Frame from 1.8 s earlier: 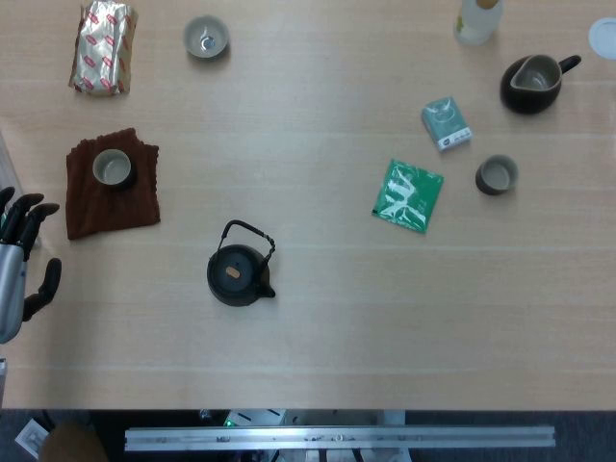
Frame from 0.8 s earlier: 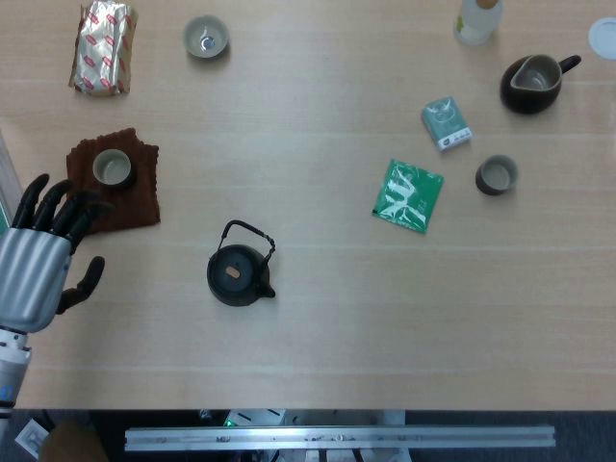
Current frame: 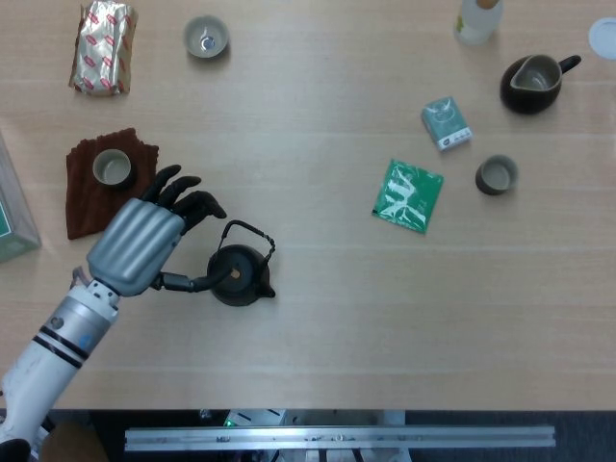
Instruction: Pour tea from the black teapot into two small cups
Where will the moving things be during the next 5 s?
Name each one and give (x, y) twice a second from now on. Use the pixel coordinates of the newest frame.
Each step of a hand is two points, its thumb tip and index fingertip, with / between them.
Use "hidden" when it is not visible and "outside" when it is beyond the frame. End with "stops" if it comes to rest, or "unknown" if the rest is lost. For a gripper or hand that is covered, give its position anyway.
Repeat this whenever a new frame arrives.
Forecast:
black teapot: (241, 270) (241, 270) (241, 270) (238, 275) (234, 284) (232, 287) stops
left robot hand: (229, 270)/(224, 216) (259, 266)/(253, 216) (279, 265)/(269, 222) (281, 268)/(264, 234) (270, 271)/(248, 248) (250, 285)/(224, 266) (236, 310)/(205, 279) (235, 339)/(213, 292) (247, 355)/(232, 303) (245, 355)/(231, 307) (240, 360)/(228, 314)

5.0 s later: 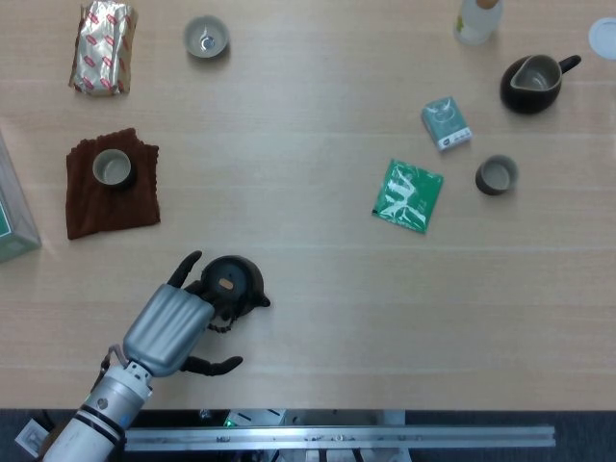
black teapot: (231, 289) (231, 289) (231, 289) (230, 295) (231, 296) (224, 302) (211, 285) (190, 254) (169, 232) (149, 226) (140, 225)
left robot hand: (240, 360)/(228, 314) (237, 365)/(223, 324) (235, 371)/(220, 330) (240, 368)/(212, 345) (250, 355)/(211, 339) (246, 328)/(216, 321) (235, 293)/(212, 293) (210, 260)/(190, 261) (179, 232)/(166, 232) (167, 223)/(155, 226) (166, 221)/(154, 225)

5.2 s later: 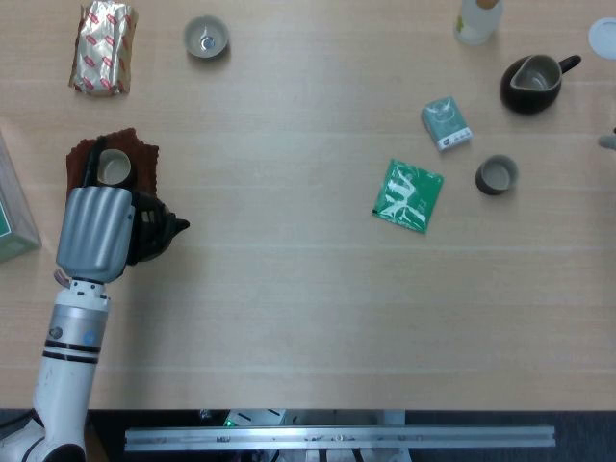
black teapot: (141, 226) (144, 235) (141, 238) (139, 241) (136, 240) (134, 240) (134, 240) (135, 243) (133, 245) (126, 245) (120, 246)
small dark cup: (497, 175) (497, 175) (497, 175) (497, 175) (495, 174) (495, 174) (460, 176) (400, 178) (341, 192) (304, 203) hidden
left robot hand: (169, 221)/(156, 226) (175, 229)/(161, 234) (172, 232)/(158, 237) (167, 234)/(154, 239) (164, 234)/(150, 239) (162, 234)/(148, 239) (163, 235)/(150, 239) (165, 237)/(151, 242) (164, 240)/(150, 244) (158, 240)/(144, 244) (152, 241)/(139, 246)
right robot hand: (614, 197)/(601, 142) (547, 196)/(517, 144) (530, 200)/(501, 148) (516, 196)/(486, 151) (507, 192)/(479, 154) (505, 190)/(480, 156) (471, 192)/(446, 155) (414, 195)/(384, 158) (355, 208)/(322, 173) (313, 218)/(282, 188) (295, 226)/(264, 200)

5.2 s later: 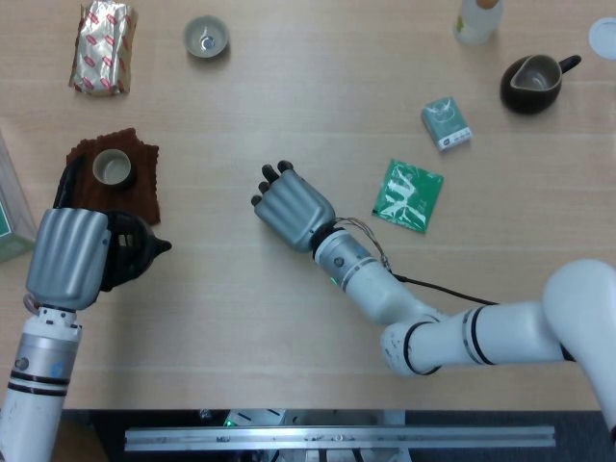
black teapot: (118, 246) (118, 247) (120, 248) (129, 248) (153, 237) (187, 222) (204, 207) (221, 196) (233, 194) stops
left robot hand: (150, 242)/(137, 246) (150, 242)/(136, 247) (151, 243)/(138, 248) (162, 242)/(148, 246) (188, 232)/(174, 232) (223, 219)/(210, 217) (240, 204)/(228, 202) (258, 194)/(246, 192) (270, 194)/(259, 192) (277, 197)/(266, 194) (278, 199)/(267, 195)
right robot hand: (295, 229)/(264, 204) (295, 230)/(259, 204) (292, 230)/(249, 192) (356, 192)/(305, 133) (477, 158)/(429, 82) (548, 164)/(506, 82) (580, 179)/(543, 96) (589, 184)/(555, 102) (596, 184)/(564, 101) (602, 183)/(572, 99) (604, 183)/(575, 98)

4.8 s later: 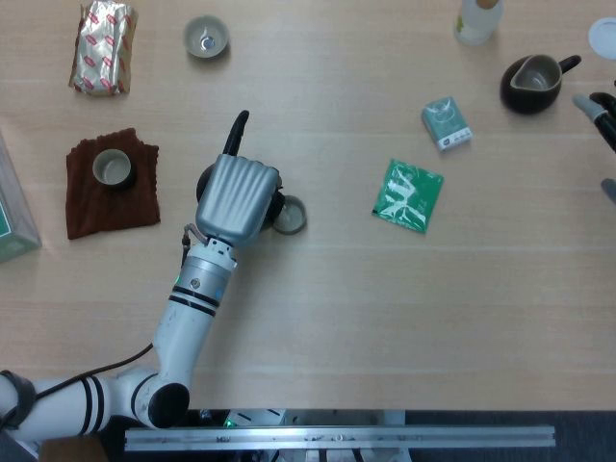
black teapot: (235, 193) (231, 189) (229, 186) (229, 188) (237, 198) (215, 206) (208, 223) (209, 239) (210, 244) stops
left robot hand: (279, 199)/(268, 195) (277, 198)/(266, 194) (276, 196)/(265, 193) (275, 196)/(264, 193) (275, 199)/(264, 196) (252, 202)/(239, 201) (242, 219)/(229, 219) (241, 239)/(228, 237) (240, 245)/(226, 242) (234, 246)/(222, 243) (228, 246)/(219, 239)

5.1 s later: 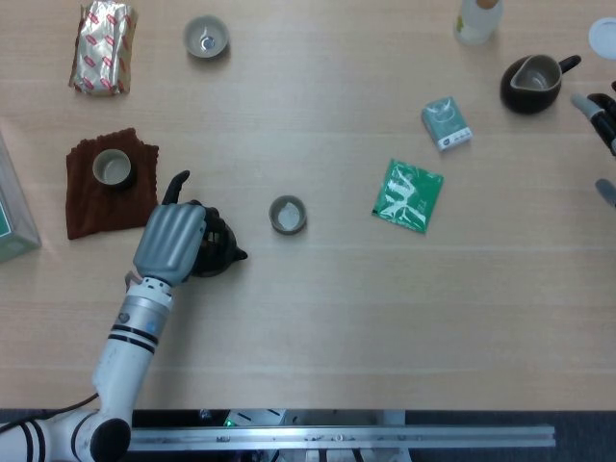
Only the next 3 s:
left robot hand: (227, 245)/(218, 239) (221, 244)/(214, 236) (219, 244)/(217, 231) (222, 243)/(225, 213) (199, 239)/(206, 188) (133, 229)/(137, 173) (63, 248)/(61, 195)

